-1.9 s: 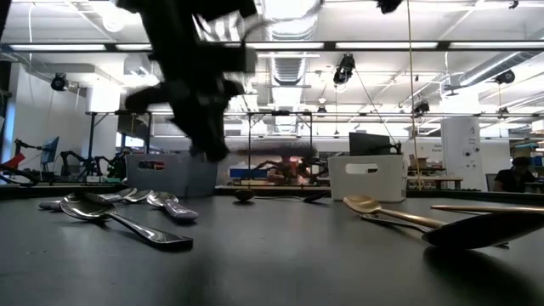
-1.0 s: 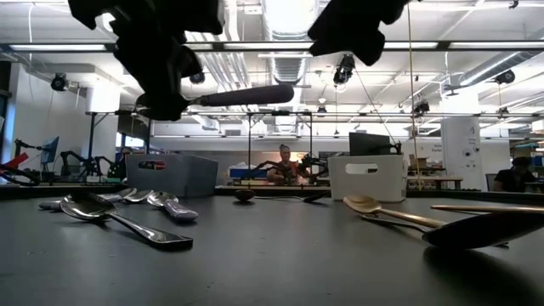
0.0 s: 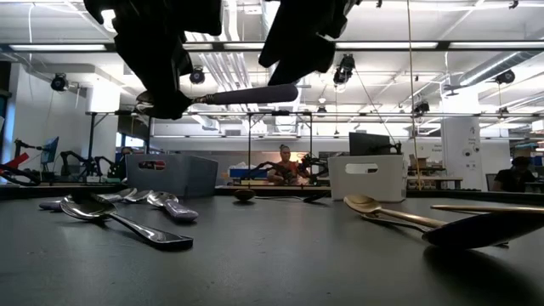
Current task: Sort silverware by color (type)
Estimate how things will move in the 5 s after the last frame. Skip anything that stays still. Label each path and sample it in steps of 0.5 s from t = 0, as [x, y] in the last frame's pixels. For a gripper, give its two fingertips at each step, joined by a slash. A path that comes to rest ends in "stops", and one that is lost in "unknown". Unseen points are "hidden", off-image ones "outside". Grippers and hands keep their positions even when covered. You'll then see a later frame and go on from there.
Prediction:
silver spoon with purple handle: [217, 99] [219, 100] [223, 103] [239, 100] [252, 34] hidden hidden hidden hidden hidden hidden
left gripper: [173, 118]/[173, 106] [176, 119]/[177, 107] [179, 117]/[182, 107] [182, 107]/[190, 105] outside outside outside outside outside outside outside
right gripper: [261, 65]/[269, 88] [259, 100]/[265, 113] [265, 113]/[268, 109] [276, 107]/[279, 103] [277, 50]/[280, 55] outside outside outside outside outside outside

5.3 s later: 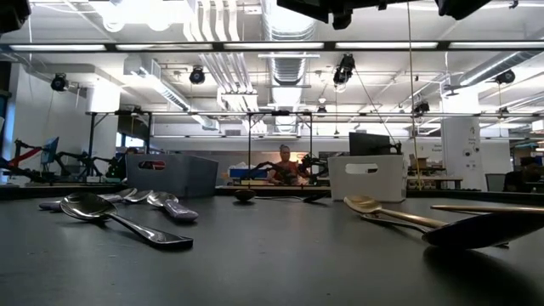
right gripper: [275, 0]/[277, 4] [275, 0]/[277, 4] [275, 0]/[277, 4] [275, 0]/[277, 4] [275, 0]/[277, 5] [275, 0]/[277, 5] [275, 0]/[277, 6] [272, 3]/[274, 9] [267, 4]/[270, 14] [266, 6]/[274, 24] [275, 29]/[289, 49]

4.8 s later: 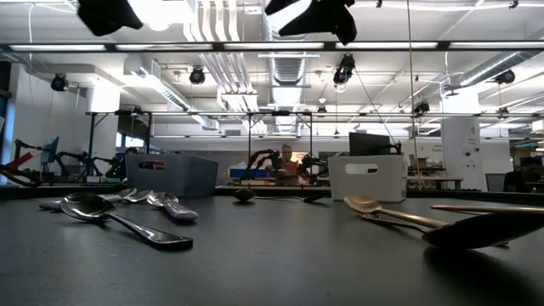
gold spoon: [412, 218] [412, 218] [412, 218] [412, 218] [412, 218] [412, 218] [412, 218] [413, 218] [414, 217] [416, 216] [409, 202]
right gripper: [266, 13]/[279, 33] [288, 69]/[306, 92] [342, 131]/[369, 145] [379, 168]/[411, 171] [390, 191]/[422, 187] [389, 200]/[418, 196] [385, 207]/[410, 202] [383, 212]/[404, 208] [387, 215]/[403, 212] [392, 219]/[402, 215] [387, 206]/[394, 202]

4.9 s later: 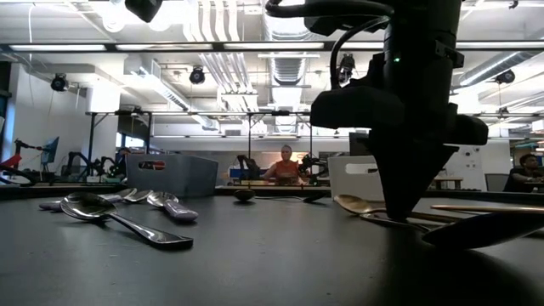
gold spoon: [416, 215] [378, 148] [309, 72] [275, 39] [267, 23] [262, 22] [256, 23] [250, 25] [212, 46] [201, 78] [194, 111]
left gripper: outside outside [221, 9]/[214, 0] [254, 28]/[254, 11] [264, 15]/[259, 1] [260, 13]/[257, 4] [255, 11]/[253, 5] [248, 8]/[246, 3] [224, 36]/[219, 32] [213, 71]/[210, 68] [205, 106]/[201, 104]
right gripper: [394, 220]/[401, 217] [358, 147]/[363, 144] [301, 71]/[305, 68] [266, 30]/[264, 25] [262, 17]/[260, 11] [257, 16]/[256, 9] [256, 16]/[254, 5] [258, 16]/[252, 0] [265, 6]/[252, 1] [270, 47]/[262, 41] [278, 66]/[271, 60]

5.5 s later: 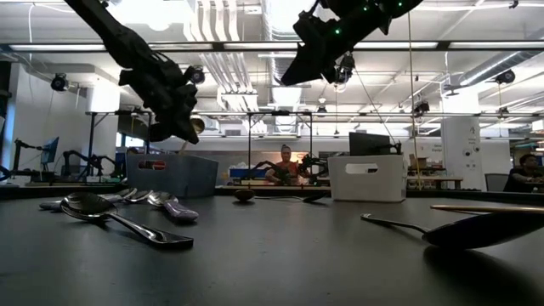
gold spoon: [186, 144] [182, 153] [181, 155] [179, 156] [179, 157] [179, 158] [179, 158] hidden hidden hidden hidden
left gripper: [197, 142]/[193, 140] [191, 153]/[187, 150] [190, 154]/[186, 152] [188, 156]/[184, 153] [188, 156]/[184, 153] [189, 156]/[184, 154] [187, 155]/[184, 153] [184, 155]/[186, 152] [180, 155]/[188, 150] [198, 124]/[204, 117] [203, 75]/[206, 65]

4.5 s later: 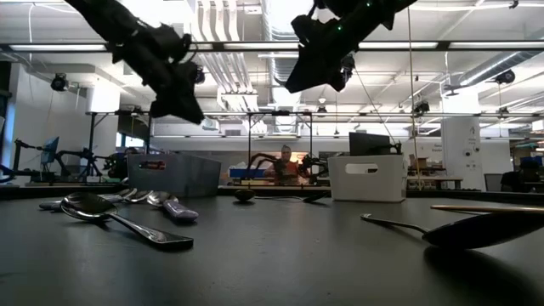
left gripper: [198, 124]/[204, 117] [203, 75]/[206, 65] [208, 40]/[206, 27] [209, 23]/[206, 9] [206, 23]/[202, 11] [190, 40]/[185, 28] [174, 65]/[169, 53] [176, 65]/[171, 53] stops
right gripper: [291, 93]/[285, 86] [291, 84]/[283, 76] [296, 69]/[290, 57] [294, 64]/[287, 52] [269, 77]/[260, 67] [243, 107]/[233, 98] [217, 147]/[206, 141] [191, 169]/[176, 167] [184, 172]/[165, 171] [182, 181]/[156, 184] [188, 202]/[151, 207]

